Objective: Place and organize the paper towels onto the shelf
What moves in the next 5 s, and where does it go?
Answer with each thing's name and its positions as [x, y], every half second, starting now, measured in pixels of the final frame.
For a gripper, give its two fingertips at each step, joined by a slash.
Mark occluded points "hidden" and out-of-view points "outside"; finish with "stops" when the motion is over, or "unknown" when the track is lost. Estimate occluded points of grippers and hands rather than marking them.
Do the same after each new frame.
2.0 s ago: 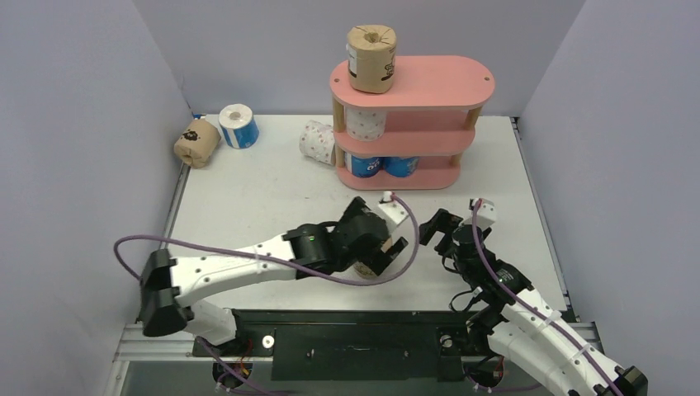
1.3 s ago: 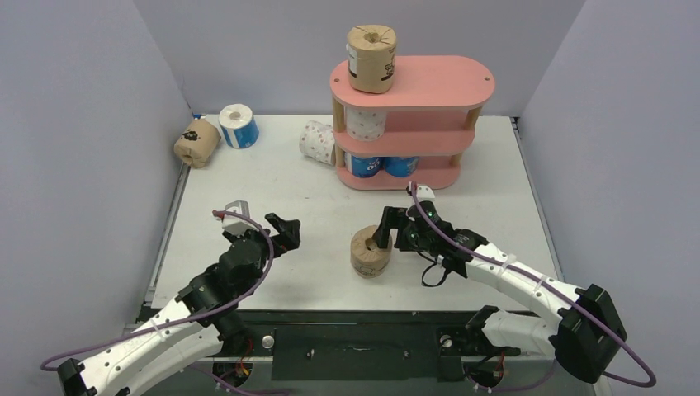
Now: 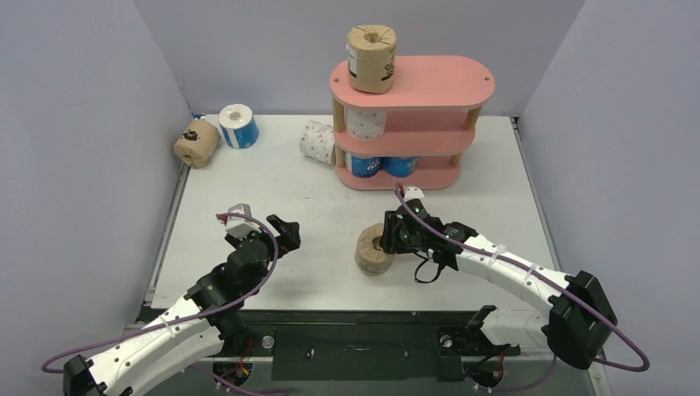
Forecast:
brown paper roll with cartoon print: [375, 249] [424, 163] [448, 102] [439, 75] [433, 62] [430, 65] [426, 67] [423, 63] stops
robot's right gripper: [382, 242]/[394, 241] [435, 157]/[448, 161] [464, 78]/[477, 86] [454, 62]/[466, 70] [444, 60]/[457, 69] [443, 60]/[456, 70] [440, 62]/[453, 71] [435, 53]/[454, 69] [436, 49]/[458, 67] [463, 63]/[479, 78] [465, 65]/[469, 72]

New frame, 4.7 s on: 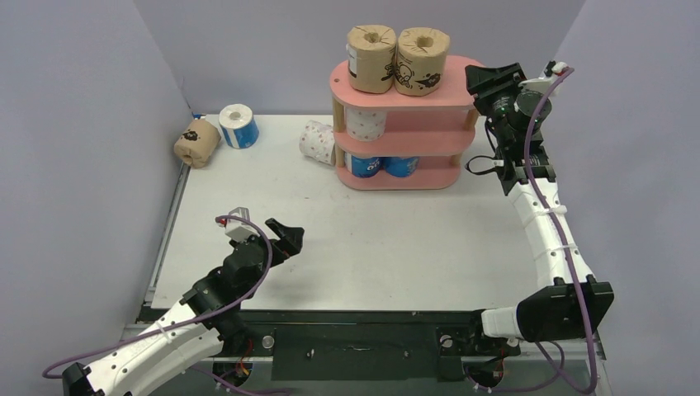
robot's left gripper: [276, 239]/[301, 228] [276, 240]/[302, 229] [276, 240]/[302, 229] [276, 240]/[302, 229] [275, 241]/[301, 230] [275, 241]/[301, 230] [272, 214]/[299, 202] [239, 195]/[264, 174] [225, 175]/[236, 146] [218, 144]/[227, 117] [226, 137]/[235, 112]
robot's right gripper: [468, 68]/[475, 78] [462, 63]/[464, 69] [450, 62]/[453, 67] [441, 62]/[443, 67] [431, 64]/[434, 69] [463, 65]/[468, 76] [462, 158]/[476, 166] [407, 230]/[424, 231] [395, 239]/[417, 240] [399, 241]/[423, 241] [400, 243]/[424, 243]

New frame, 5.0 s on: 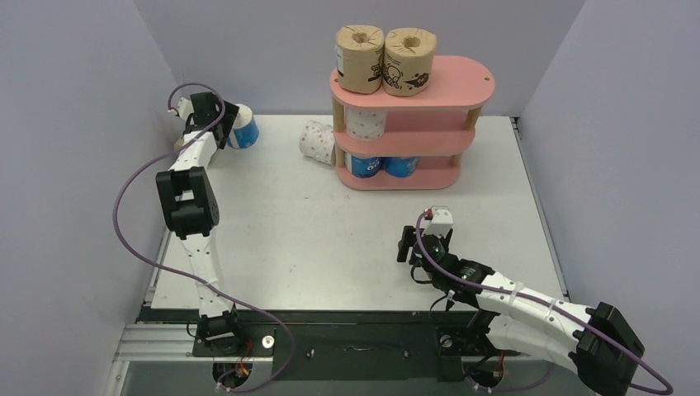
blue and white paper roll: [238, 126] [240, 124] [242, 124] [246, 126] [263, 135] [300, 182] [335, 230] [346, 245] stops
robot's left gripper: [226, 136]/[236, 112] [228, 133]/[236, 113] [230, 133]/[236, 118] [232, 133]/[236, 123] [231, 140]/[234, 129] [292, 183]/[301, 178] [315, 229]/[327, 228] [330, 235]/[341, 234] [329, 236]/[342, 235] [310, 229]/[341, 227] [271, 238]/[299, 224]
robot's right gripper: [401, 243]/[425, 243] [402, 243]/[426, 244] [402, 243]/[426, 243] [402, 242]/[425, 243] [402, 237]/[424, 238] [405, 234]/[427, 236] [413, 226]/[439, 235] [412, 229]/[441, 238] [410, 232]/[439, 239] [404, 227]/[433, 231] [360, 235]/[388, 231]

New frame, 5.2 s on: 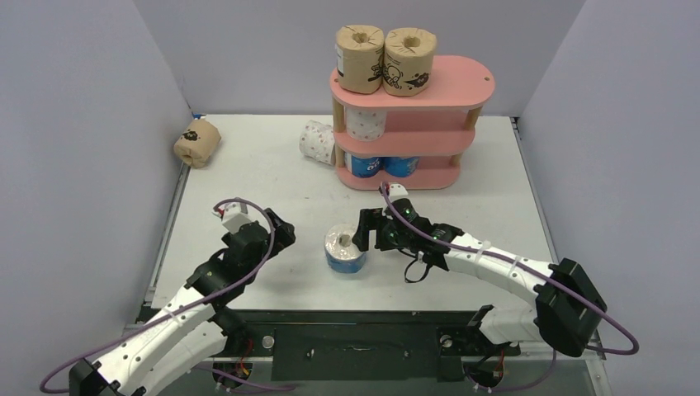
blue and white paper roll: [346, 248] [346, 248] [346, 248] [348, 248] [364, 243] [416, 207] [454, 200] [461, 193] [460, 185] [458, 178] [453, 175]
robot's left gripper: [264, 241]/[291, 226] [262, 245]/[288, 230] [266, 245]/[292, 231] [267, 247]/[292, 233] [267, 247]/[292, 233] [267, 247]/[292, 232] [272, 251]/[296, 237] [276, 252]/[300, 239] stops
robot's right gripper: [353, 240]/[380, 235] [346, 240]/[370, 236] [348, 240]/[368, 238] [347, 241]/[364, 239] [365, 234]/[381, 233] [443, 196]/[456, 205] [469, 198]/[478, 211] [476, 180]/[485, 193] [470, 179]/[479, 191] [466, 171]/[475, 184] [462, 168]/[471, 181]

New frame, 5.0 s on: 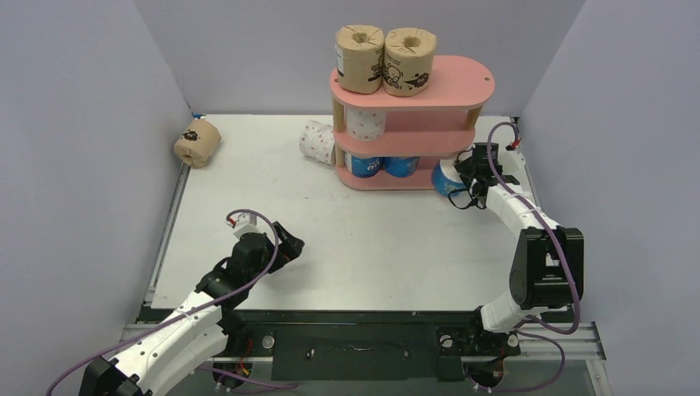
blue and white paper roll: [453, 175] [449, 172] [447, 171] [446, 171] [446, 171] [446, 171] [446, 170] [443, 167] [443, 167] [441, 165] [439, 162]
robot's right gripper: [462, 168]/[470, 181] [459, 165]/[466, 177] [455, 159]/[465, 177] [457, 157]/[468, 176] [469, 181]/[470, 184] [470, 188]/[471, 190] [463, 180]/[463, 182] [461, 173]/[462, 174] [461, 180]/[462, 182] [447, 187]/[448, 189] [446, 176]/[447, 178]

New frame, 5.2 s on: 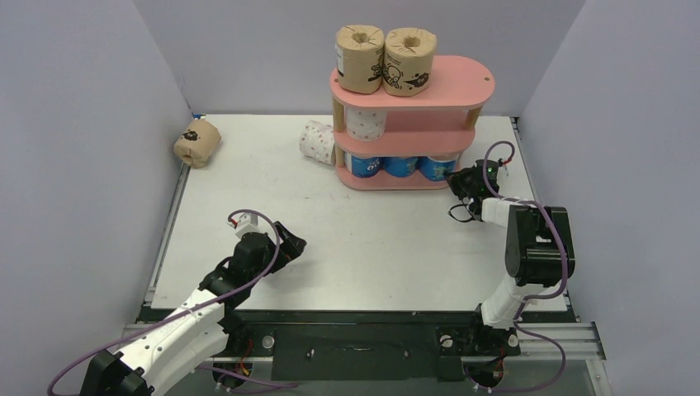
robot's left gripper: [280, 255]/[304, 241] [280, 256]/[303, 242] [280, 256]/[304, 242] [280, 257]/[304, 243] [269, 232]/[291, 215] [236, 194]/[250, 166] [196, 180]/[199, 152] [191, 176]/[195, 151] [188, 162]/[198, 139] stops
robot's right gripper: [446, 174]/[447, 176] [445, 172]/[446, 174] [445, 170]/[446, 172] [447, 172]/[448, 173] [423, 199]/[432, 204] [397, 231]/[413, 236] [394, 235]/[417, 237] [395, 236]/[418, 236] stops

